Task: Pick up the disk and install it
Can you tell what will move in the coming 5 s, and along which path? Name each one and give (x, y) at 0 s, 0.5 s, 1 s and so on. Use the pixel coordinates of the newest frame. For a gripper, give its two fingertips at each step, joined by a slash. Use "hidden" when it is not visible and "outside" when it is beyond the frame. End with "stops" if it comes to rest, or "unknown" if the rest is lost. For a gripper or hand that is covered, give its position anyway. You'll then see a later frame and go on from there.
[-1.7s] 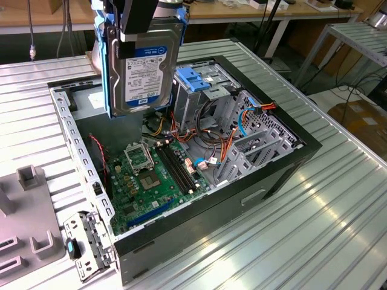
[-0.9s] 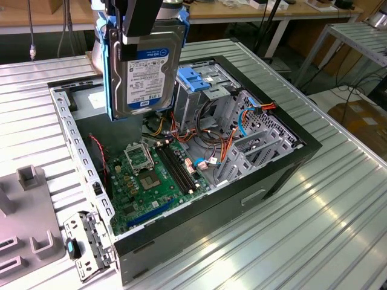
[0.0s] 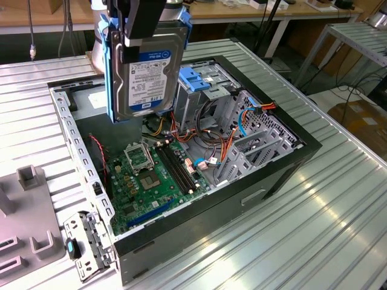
hard disk in blue caddy: (145, 70) (146, 71) (147, 72) (149, 74) (150, 75) (152, 75) (155, 77) (157, 79) (159, 81) (161, 83) (166, 84)
gripper: (125, 51)/(133, 62) (126, 51)/(134, 63) (128, 53)/(136, 64) (129, 53)/(138, 65) (131, 54)/(140, 66) (133, 55)/(142, 67) (135, 55)/(144, 67) (137, 57)/(146, 69) (140, 60)/(149, 72) (143, 62)/(151, 75) (145, 65)/(154, 78)

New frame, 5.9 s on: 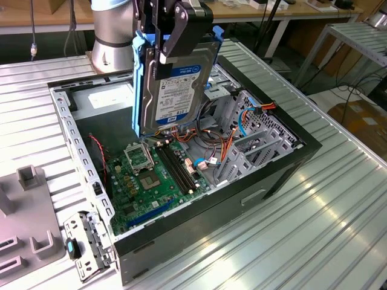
hard disk in blue caddy: (174, 85) (178, 86) (182, 86) (186, 87) (190, 87) (192, 88) stops
gripper: (155, 65)/(165, 77) (159, 65)/(169, 77) (161, 64)/(171, 77) (164, 65)/(173, 77) (166, 65)/(176, 77) (176, 67)/(186, 79) stops

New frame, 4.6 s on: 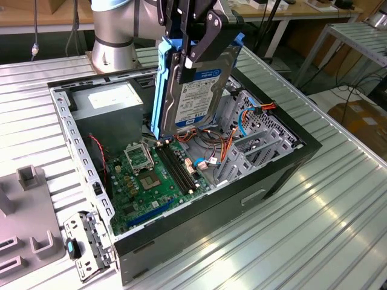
hard disk in blue caddy: (193, 89) (194, 90) (199, 94) (205, 98) (213, 98) (220, 97) (228, 97) (236, 97) (241, 96) (246, 95) (251, 95)
gripper: (178, 69)/(188, 81) (178, 69)/(188, 81) (181, 72)/(191, 85) (191, 76)/(202, 89) (209, 73)/(221, 85) (222, 73)/(233, 85) (226, 76)/(237, 88) (226, 76)/(237, 88) (226, 76)/(238, 88) (233, 75)/(244, 86) (241, 75)/(252, 86)

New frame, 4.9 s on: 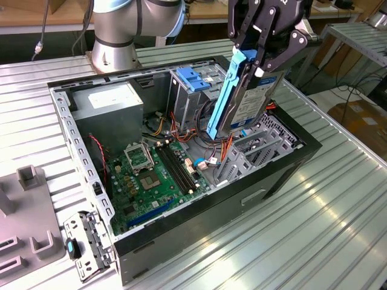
hard disk in blue caddy: (250, 95) (256, 97) (263, 100) (269, 102) (273, 104) (274, 104) (274, 105) (275, 106) stops
gripper: (239, 75)/(251, 86) (246, 79)/(257, 90) (256, 82)/(268, 93) (263, 86)/(274, 97) (267, 88)/(279, 98) (269, 87)/(280, 98) (268, 89)/(279, 99) (268, 90)/(279, 100) stops

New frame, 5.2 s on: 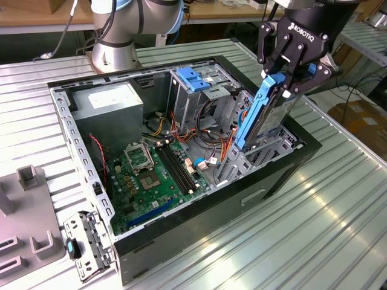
hard disk in blue caddy: (274, 109) (273, 111) (272, 113) (271, 116) (270, 118) (269, 119) (268, 121) (268, 121) (266, 125) (264, 129) (262, 133)
gripper: (266, 92)/(277, 102) (265, 94)/(276, 104) (264, 97)/(275, 107) (263, 99)/(274, 109) (263, 100)/(273, 110) (261, 103)/(272, 113) (261, 103)/(272, 113) (261, 103)/(272, 113) (259, 107)/(270, 117) (257, 111)/(267, 121) (256, 114)/(266, 124)

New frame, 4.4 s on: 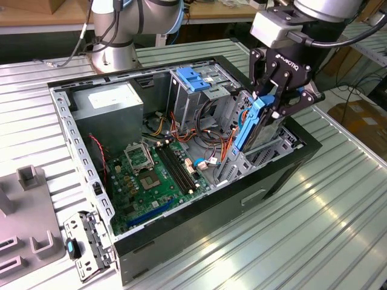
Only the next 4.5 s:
hard disk in blue caddy: (264, 129) (262, 132) (260, 136) (258, 140) (255, 146) (249, 157) stops
gripper: (258, 111)/(268, 120) (256, 114)/(266, 124) (254, 118)/(264, 128) (252, 121)/(262, 131) (252, 121)/(262, 132) (251, 120)/(263, 133) (254, 127)/(258, 131) stops

